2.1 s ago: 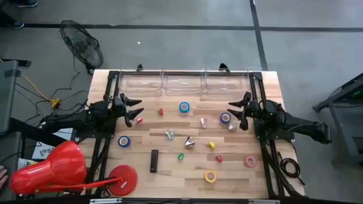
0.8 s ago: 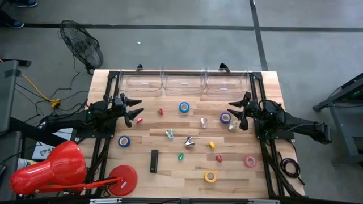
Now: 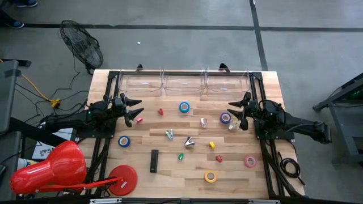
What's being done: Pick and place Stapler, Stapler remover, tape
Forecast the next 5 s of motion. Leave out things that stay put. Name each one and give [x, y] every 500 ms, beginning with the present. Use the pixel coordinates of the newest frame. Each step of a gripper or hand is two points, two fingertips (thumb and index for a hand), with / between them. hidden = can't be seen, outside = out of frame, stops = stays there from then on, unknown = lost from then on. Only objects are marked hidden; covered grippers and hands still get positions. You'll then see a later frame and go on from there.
robot's right gripper: [227, 110]/[228, 104] [227, 110]/[228, 104] [227, 110]/[228, 104] [227, 110]/[228, 104] [227, 108]/[229, 104] [222, 108]/[225, 106] [219, 116]/[223, 115] [219, 119]/[224, 118] [219, 120]/[223, 119] stops

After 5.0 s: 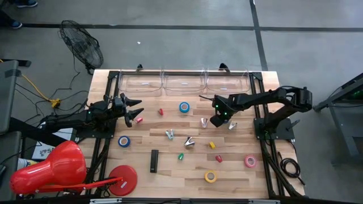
hand on the left: outside outside outside outside [177, 203]/[188, 199] [168, 202]/[174, 191] [168, 202]/[174, 192] [167, 203]/[173, 193] outside outside outside
robot's right gripper: [217, 121]/[221, 118] [219, 120]/[220, 119] [211, 113]/[212, 113] [199, 94]/[200, 93] [182, 81]/[183, 81] [175, 85]/[177, 84] [174, 87]/[177, 86] [173, 88]/[176, 86] [174, 85]/[177, 83] [175, 89]/[179, 86] [177, 100]/[179, 96]

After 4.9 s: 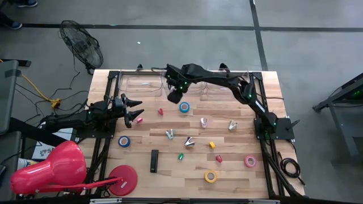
robot's right gripper: [176, 97]/[179, 94] [182, 109]/[182, 105] [186, 115]/[184, 111] [185, 112]/[184, 108] [185, 113]/[184, 109] [185, 113]/[185, 110] [186, 112]/[185, 111] [183, 100]/[183, 99] [183, 86]/[184, 85] [182, 85]/[183, 84] [180, 88]/[182, 87]

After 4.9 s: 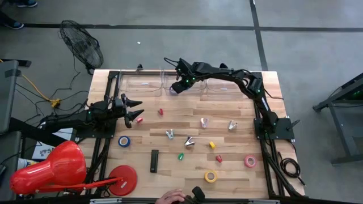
robot's right gripper: [181, 87]/[182, 87] [180, 89]/[183, 87] [182, 87]/[186, 85] [195, 91]/[198, 88] [217, 119]/[220, 115] [225, 144]/[229, 141] [233, 155]/[238, 153] [242, 165]/[248, 165] [246, 160]/[251, 159] [243, 162]/[248, 161] [243, 163]/[245, 162]

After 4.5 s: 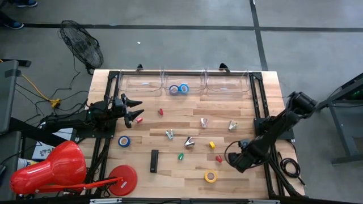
robot's right gripper: [243, 162]/[248, 161] [243, 163]/[245, 162] [235, 158]/[236, 157] [220, 139]/[220, 138] [201, 109]/[201, 108] [185, 87]/[186, 86] [188, 86]/[189, 86] [187, 88]/[190, 86] [188, 88]/[192, 86] [201, 107]/[204, 104] [216, 141]/[220, 138]

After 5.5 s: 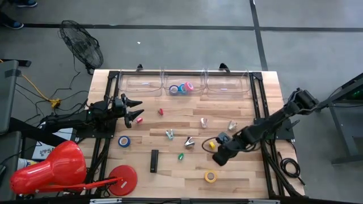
yellow tape roll: [210, 176] [210, 176] hidden hidden hidden hidden hidden [200, 139] [193, 108] [193, 87] [194, 79]
robot's right gripper: [220, 159]/[223, 156] [212, 168]/[216, 165] [214, 174]/[218, 171] [213, 176]/[217, 173] [214, 176]/[218, 173] [215, 175]/[216, 174] [209, 167]/[209, 166] [200, 141]/[201, 140] [195, 104]/[195, 103] [198, 75]/[198, 74] [194, 76]/[194, 75]

